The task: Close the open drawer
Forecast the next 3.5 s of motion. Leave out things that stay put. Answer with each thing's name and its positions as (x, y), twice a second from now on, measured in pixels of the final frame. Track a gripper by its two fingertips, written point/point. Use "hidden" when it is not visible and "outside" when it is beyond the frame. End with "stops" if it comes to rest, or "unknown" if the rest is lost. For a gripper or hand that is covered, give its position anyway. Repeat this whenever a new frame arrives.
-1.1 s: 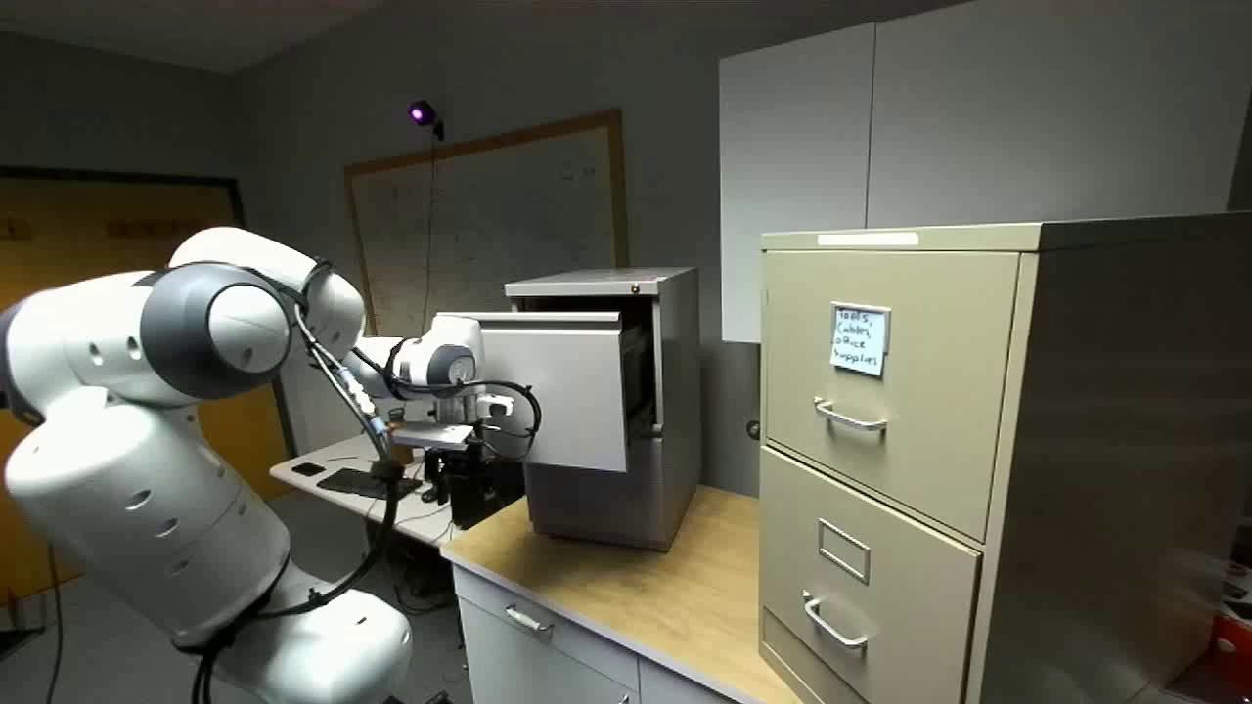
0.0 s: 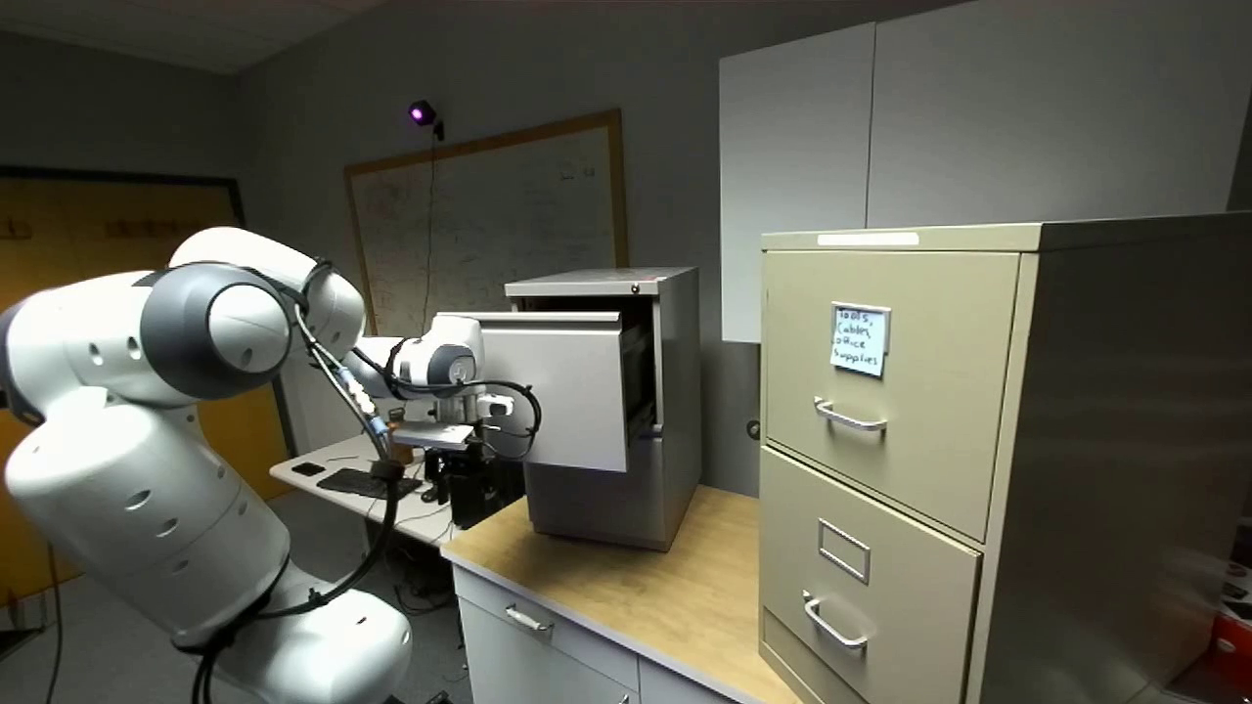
grey metal drawer: (550, 387) (550, 387) (550, 387) (553, 386) (557, 384) (563, 380) (572, 372) (577, 368)
robot gripper: (479, 489)/(472, 487) (486, 481)/(478, 479) (501, 462)/(493, 460) (502, 441)/(495, 439) (504, 420)/(497, 418) (508, 398)/(502, 396) (517, 372)/(511, 370) (522, 358)/(516, 356)

